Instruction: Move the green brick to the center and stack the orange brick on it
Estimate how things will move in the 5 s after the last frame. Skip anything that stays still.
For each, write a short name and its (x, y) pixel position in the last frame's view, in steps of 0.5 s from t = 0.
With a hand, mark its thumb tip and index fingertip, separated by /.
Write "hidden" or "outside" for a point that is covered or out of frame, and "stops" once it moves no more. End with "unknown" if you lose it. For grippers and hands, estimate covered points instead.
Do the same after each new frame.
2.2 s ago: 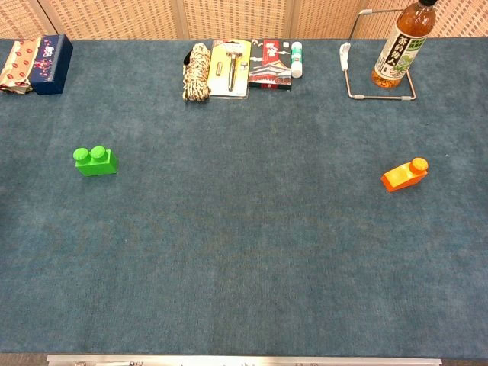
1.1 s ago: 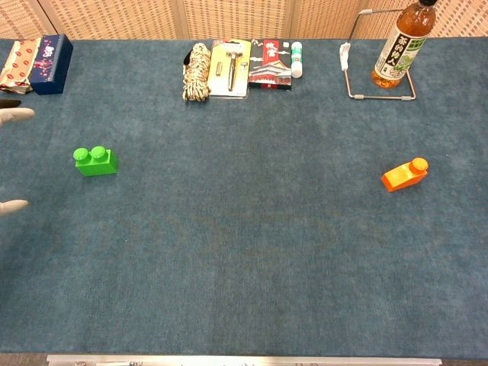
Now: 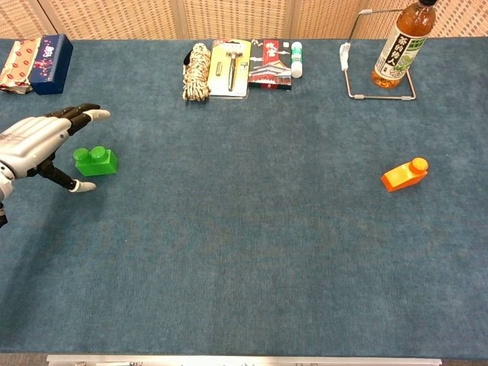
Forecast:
green brick: (96, 162) (96, 162) (95, 159) (95, 158) (94, 156) (96, 158) (119, 151) (161, 145) (196, 141) (209, 140) (212, 145)
left hand: (95, 186)/(109, 114) (94, 181)/(108, 113) (89, 170)/(103, 104) (93, 169)/(107, 119) (96, 167)/(105, 139) (97, 167)/(102, 147) (120, 161)/(125, 141) (162, 155)/(167, 134) (196, 151)/(201, 129) (210, 149)/(214, 128) (214, 154)/(218, 132)

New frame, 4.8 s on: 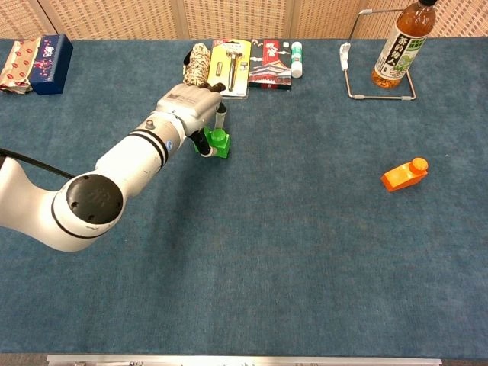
left hand: (215, 151)/(218, 130) (214, 156)/(221, 130) (216, 153)/(235, 102) (160, 146)/(188, 89) (76, 153)/(102, 88) (0, 168)/(11, 95) outside outside outside outside outside
right hand: outside outside outside outside outside outside outside (475, 163)/(454, 113) (449, 172)/(427, 134) (429, 181)/(407, 148) (421, 184)/(404, 158)

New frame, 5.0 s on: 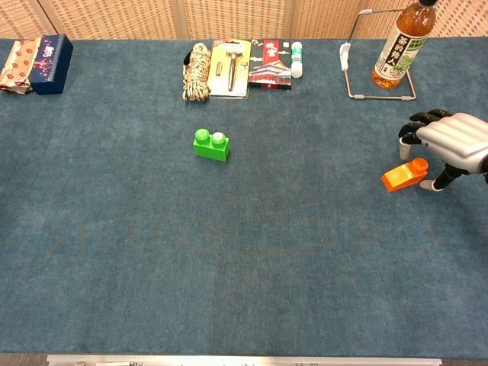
orange brick: (405, 175) (406, 176) (403, 165) (375, 141) (326, 139) (293, 144) (276, 146) (263, 150) (249, 154) (241, 153) (239, 147)
right hand: (421, 184)/(404, 158) (418, 183)/(407, 164) (414, 171)/(404, 152) (388, 147)/(375, 127) (339, 143)/(326, 126) (306, 148)/(292, 131) (290, 149)/(276, 132) (276, 153)/(262, 136) (261, 156)/(248, 140) (254, 155)/(241, 140) (252, 149)/(239, 134)

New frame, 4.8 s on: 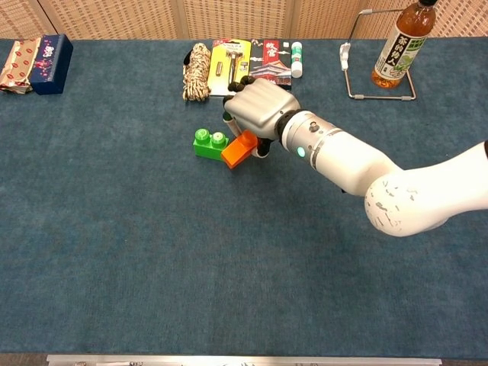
green brick: (212, 146) (212, 145) (211, 143) (211, 143) (211, 143) (211, 143) (210, 141) (207, 137) stops
orange brick: (240, 149) (240, 143) (244, 135) (247, 126) (245, 129) (243, 138) (241, 137) (237, 130) (233, 119) (226, 109) (213, 102)
right hand: (253, 151)/(239, 136) (252, 146)/(240, 130) (256, 138)/(245, 121) (258, 130)/(248, 113) (257, 134)/(246, 116) (255, 142)/(244, 125) (253, 141)/(243, 125) (249, 135)/(239, 117) (246, 125)/(234, 106) (241, 115)/(228, 95) (228, 107)/(215, 87)

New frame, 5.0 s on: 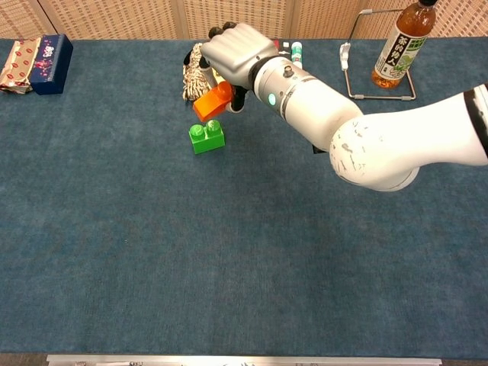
orange brick: (213, 102) (207, 106) (207, 110) (206, 113) (203, 117) (202, 119) (203, 121) (203, 124) (204, 127) stops
right hand: (228, 107)/(215, 87) (220, 111)/(209, 92) (221, 114)/(208, 96) (220, 115)/(206, 99) (217, 119)/(202, 103) (217, 122)/(202, 105) (217, 123)/(203, 106) (217, 126)/(203, 110) (218, 129)/(204, 113) (221, 130)/(197, 104) (246, 118)/(208, 76)

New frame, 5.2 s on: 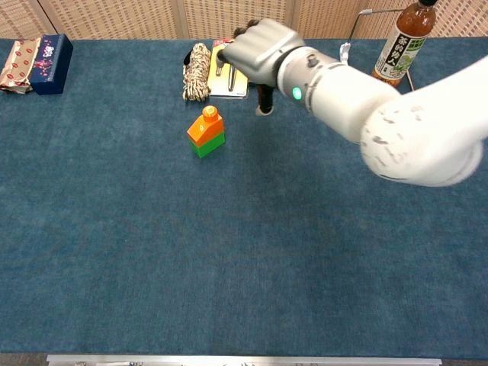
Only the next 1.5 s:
right hand: (258, 112)/(219, 69) (378, 83)/(344, 16) (486, 111)/(479, 37) outside

